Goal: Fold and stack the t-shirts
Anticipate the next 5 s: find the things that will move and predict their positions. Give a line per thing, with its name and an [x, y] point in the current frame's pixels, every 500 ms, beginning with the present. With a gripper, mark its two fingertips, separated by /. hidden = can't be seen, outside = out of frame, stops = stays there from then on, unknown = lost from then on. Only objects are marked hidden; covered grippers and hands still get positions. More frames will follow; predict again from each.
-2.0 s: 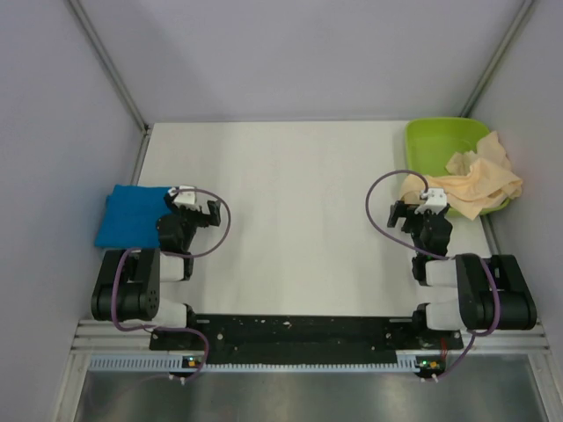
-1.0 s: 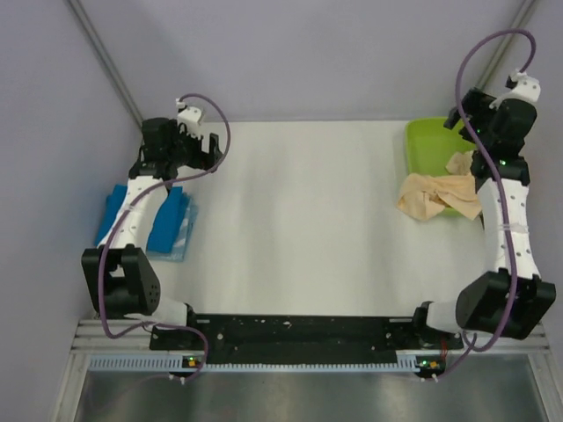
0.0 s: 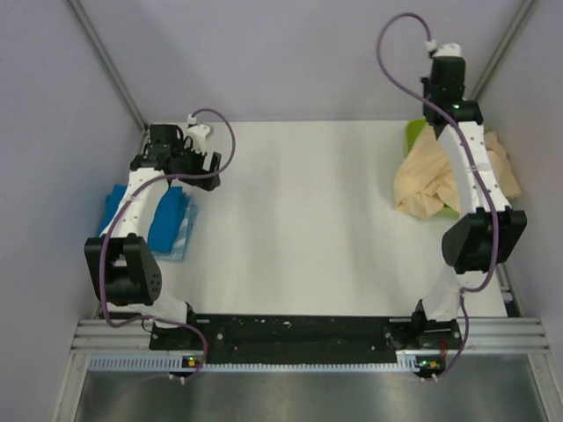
pale yellow t-shirt: [453, 171] [400, 175] [347, 186] [293, 198] [284, 199] [287, 195] [315, 187] [322, 184] [321, 171] [313, 165] [304, 169]
robot's left gripper: [196, 174]/[220, 183] [172, 165]/[200, 175] [160, 167]/[187, 177] [192, 174]/[212, 186] [197, 179]/[215, 189] [192, 186]/[211, 196] [233, 218]/[241, 234] [233, 230]/[240, 250] [227, 227]/[227, 227] [176, 160]/[176, 160] [171, 110]/[171, 110]
robot's right gripper: [439, 104]/[440, 104] [351, 18]/[352, 17] [314, 97]/[315, 97] [340, 160]/[367, 149] [276, 281]/[276, 254] [281, 271]/[281, 271] [371, 211]/[371, 211] [380, 195]/[380, 195] [388, 172]/[388, 172] [460, 127]/[461, 127] [419, 66]/[420, 66]

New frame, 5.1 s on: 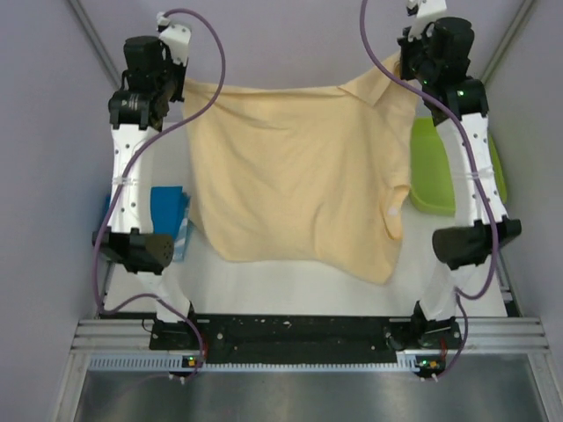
pale yellow t-shirt: [302, 171] [303, 69] [283, 144] [273, 157] [273, 158] [274, 160] [278, 179] [283, 184] [288, 190] [294, 197] [309, 176]
robot's left gripper: [173, 82]/[173, 82] [151, 28]/[151, 28] [177, 147]/[177, 147] [184, 191]/[184, 191] [177, 191]/[177, 191] [172, 188]/[172, 188] [184, 225]/[203, 243] [204, 256]/[211, 281] [210, 265]/[210, 265] [180, 243]/[180, 243] [195, 148]/[195, 148]
robot's right gripper: [404, 53]/[405, 53] outside [419, 144]/[419, 144] [286, 206]/[298, 181] [250, 218]/[261, 202] [271, 219]/[271, 219] [358, 237]/[359, 237] [386, 234]/[386, 234] [394, 228]/[395, 228] [399, 214]/[399, 214] [381, 110]/[382, 110]

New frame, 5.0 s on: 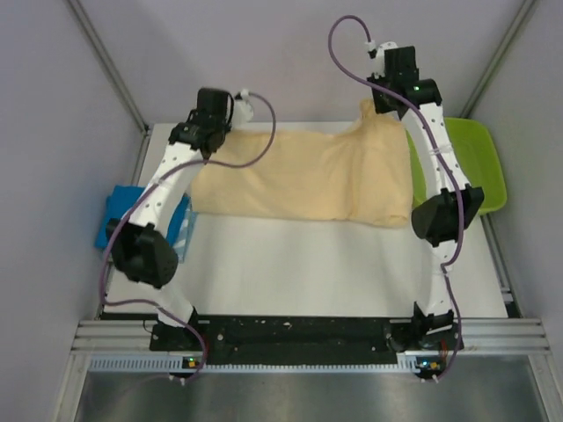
pale yellow t-shirt: [310, 174] [311, 90] [317, 124] [302, 193] [303, 199] [304, 189] [304, 186] [304, 186] [304, 186] [305, 188] [307, 194]
robot's left gripper: [195, 127]/[195, 127] [155, 3]/[155, 3] [173, 121]/[173, 121] [185, 256]/[185, 256] [191, 223]/[191, 223] [199, 208]/[199, 208] [194, 204]/[196, 206] [166, 133]/[176, 136] [197, 219]/[206, 236] [201, 228]/[201, 228] [197, 233]/[197, 233]
robot's right gripper: [382, 102]/[382, 102] outside [407, 146]/[408, 145] [386, 263]/[386, 263] [385, 217]/[385, 217] [372, 177]/[372, 177] [371, 167]/[371, 166] [369, 131]/[390, 120] [387, 218]/[414, 223] [404, 239]/[407, 242] [418, 243]/[419, 243]

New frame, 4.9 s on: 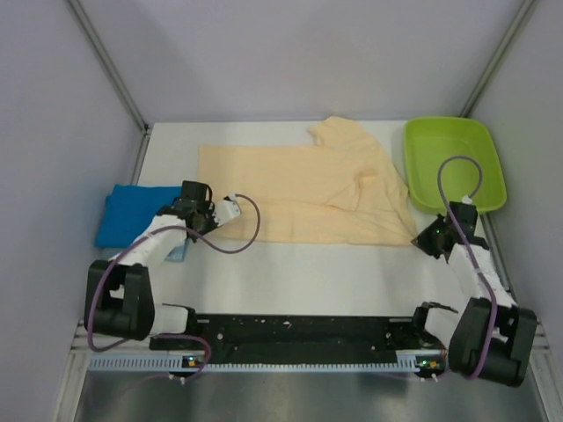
pale yellow t-shirt: [306, 191] [310, 213] [312, 230] stops
robot's left gripper: [197, 230]/[197, 230] [196, 260]/[196, 260] [184, 263]/[183, 282] [286, 181]/[287, 184] [359, 255]/[359, 255] [365, 255]/[365, 255] [347, 221]/[347, 221] [305, 203]/[306, 206] [228, 256]/[230, 258] [218, 254]/[220, 256] [217, 254]/[218, 256]
robot's right gripper: [415, 242]/[416, 243] [436, 260]/[436, 260] [444, 263]/[460, 291] [409, 219]/[410, 219] [393, 252]/[393, 253] [396, 255]/[396, 255] [396, 257]/[396, 258] [386, 224]/[386, 224] [376, 230]/[376, 230] [360, 230]/[360, 230] [339, 195]/[340, 195]

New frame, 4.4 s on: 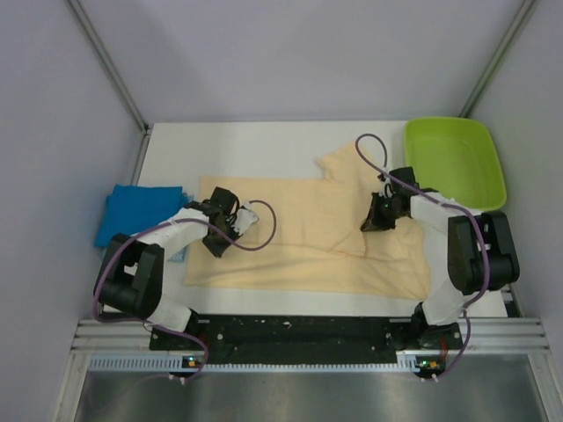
robot's left gripper: [218, 254]/[220, 256] [217, 254]/[219, 256] [216, 253]/[218, 255] [216, 251]/[218, 253] [217, 252]/[219, 254] [218, 251]/[219, 253] [217, 251]/[219, 253] [213, 250]/[216, 253] [203, 244]/[210, 253] [192, 274]/[198, 289] [193, 283]/[193, 283]
robot's right gripper: [362, 229]/[362, 229] [336, 198]/[337, 199] [361, 221]/[380, 224] [356, 245]/[364, 248] [359, 250]/[367, 252] [362, 252]/[363, 252] [352, 224]/[353, 225] [327, 220]/[332, 220] [330, 199]/[346, 199] [400, 244]/[422, 268] [418, 273]/[418, 274]

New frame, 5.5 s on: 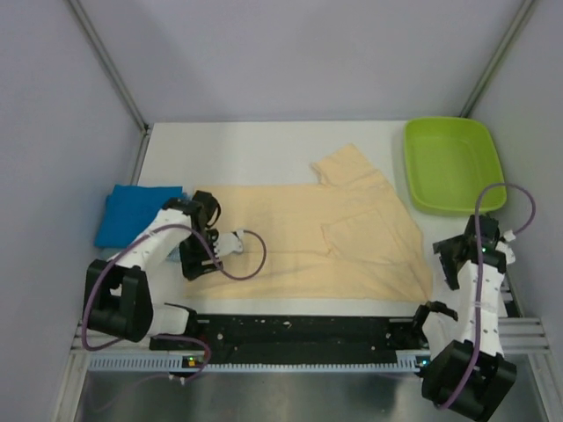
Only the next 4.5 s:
pale yellow t-shirt: [309, 236] [309, 236] [309, 236] [309, 236] [309, 237] [308, 239] [308, 255] stops
robot's left gripper: [189, 260]/[192, 280] [204, 162]/[212, 174] [201, 170]/[211, 182] [202, 181]/[212, 194] [208, 194]/[208, 194] [205, 186]/[205, 186] [197, 227]/[197, 227] [194, 235]/[194, 235] [191, 239]/[195, 248] [211, 236]/[211, 236]
robot's right gripper: [439, 255]/[449, 279] [419, 116]/[449, 124] [350, 160]/[368, 159] [353, 163]/[371, 159] [356, 163]/[357, 163] [368, 171]/[368, 171] [387, 230]/[387, 230] [389, 248]/[390, 248] [389, 252]/[405, 252] [349, 205]/[362, 203]

